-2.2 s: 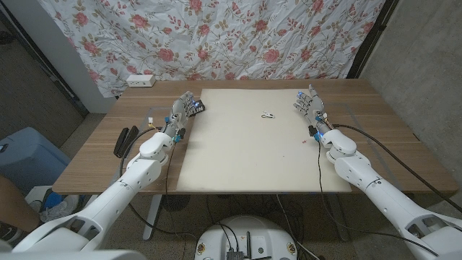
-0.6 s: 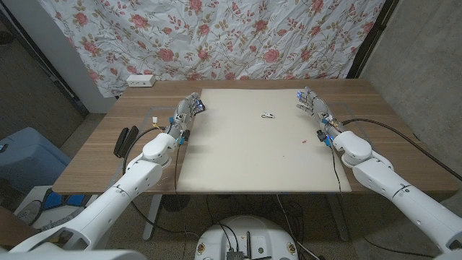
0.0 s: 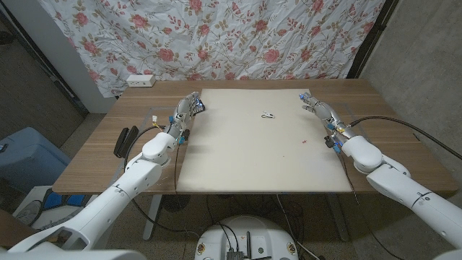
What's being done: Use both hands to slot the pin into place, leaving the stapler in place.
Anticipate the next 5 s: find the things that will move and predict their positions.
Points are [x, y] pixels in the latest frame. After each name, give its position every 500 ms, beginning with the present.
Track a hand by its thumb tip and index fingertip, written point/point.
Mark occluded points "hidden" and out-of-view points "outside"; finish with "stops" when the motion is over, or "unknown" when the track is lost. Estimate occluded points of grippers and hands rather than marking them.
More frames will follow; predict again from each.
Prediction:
left robot hand: [197, 94]/[200, 101] [198, 94]/[200, 101] [199, 95]/[200, 102] [198, 95]/[200, 103] [196, 97]/[198, 105] [195, 99]/[198, 106] [195, 100]/[198, 108] [196, 101]/[198, 109] [195, 102]/[198, 110] stops
right robot hand: [306, 94]/[300, 96] [305, 105]/[301, 96] [300, 105]/[299, 96] [300, 115]/[299, 101] [303, 123]/[299, 108] [307, 128]/[299, 113] [309, 133]/[300, 118] [311, 138]/[301, 123] [311, 140]/[301, 127] [310, 141]/[301, 130] [310, 143]/[300, 134]

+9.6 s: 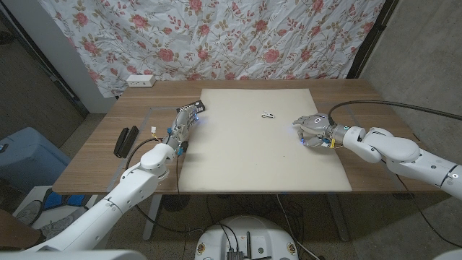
small red push pin: [305, 144] [305, 144] [307, 144] [306, 140] [305, 135] [303, 131] [301, 129] [299, 127] [297, 125] [295, 123] [293, 122]
left robot hand: [195, 107]/[197, 118] [196, 107]/[198, 118] [197, 106]/[198, 117] [199, 105]/[200, 115] [205, 103]/[204, 111] [215, 103]/[213, 106] [228, 107]/[226, 104] [239, 113]/[237, 108] [247, 120]/[245, 113] [256, 127]/[253, 118] [259, 133]/[258, 123]
right robot hand: [305, 144]/[302, 142] [306, 144]/[303, 142] [307, 144]/[304, 142] [307, 140]/[304, 138] [306, 136]/[303, 133] [304, 132]/[302, 130] [302, 129]/[301, 127] [300, 128]/[299, 125] [297, 126]/[297, 123] [295, 124]/[295, 121] [293, 123]/[294, 121]

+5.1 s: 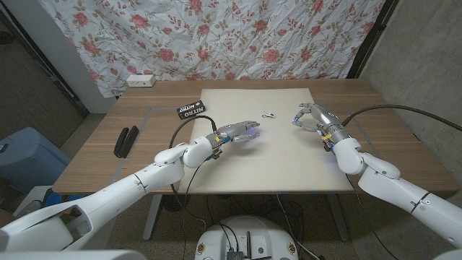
small red push pin: [292, 122] [291, 122] [289, 121] [284, 122] [279, 124] [276, 126] [276, 129] [276, 131] [276, 134] [275, 136] [276, 138]
left robot hand: [260, 134]/[258, 124] [260, 139]/[259, 129] [260, 143]/[259, 132] stops
right robot hand: [292, 123]/[294, 121] [291, 122]/[292, 120] [289, 122]/[290, 120] [284, 123]/[286, 121] [279, 125]/[281, 122] [276, 127]/[278, 125] [276, 130]/[278, 128] [276, 132]/[278, 130] [276, 134]/[278, 132] stops

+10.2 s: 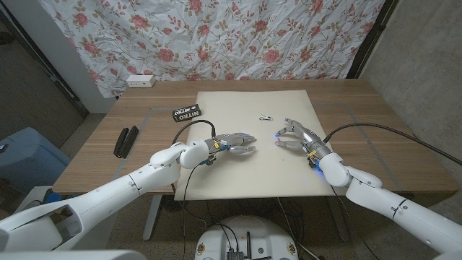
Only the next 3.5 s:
left robot hand: [256, 148]/[254, 137] [256, 148]/[254, 137] [255, 147]/[253, 137] [254, 146]/[253, 136] [253, 139]/[252, 130] [244, 129]/[242, 122] [233, 118]/[231, 112] [219, 111]/[218, 107]
right robot hand: [275, 143]/[276, 135] [274, 142]/[276, 131] [274, 140]/[277, 127] [274, 138]/[278, 123] [276, 133]/[280, 120] [279, 127]/[283, 116] [282, 120]/[287, 111] [284, 115]/[289, 107]

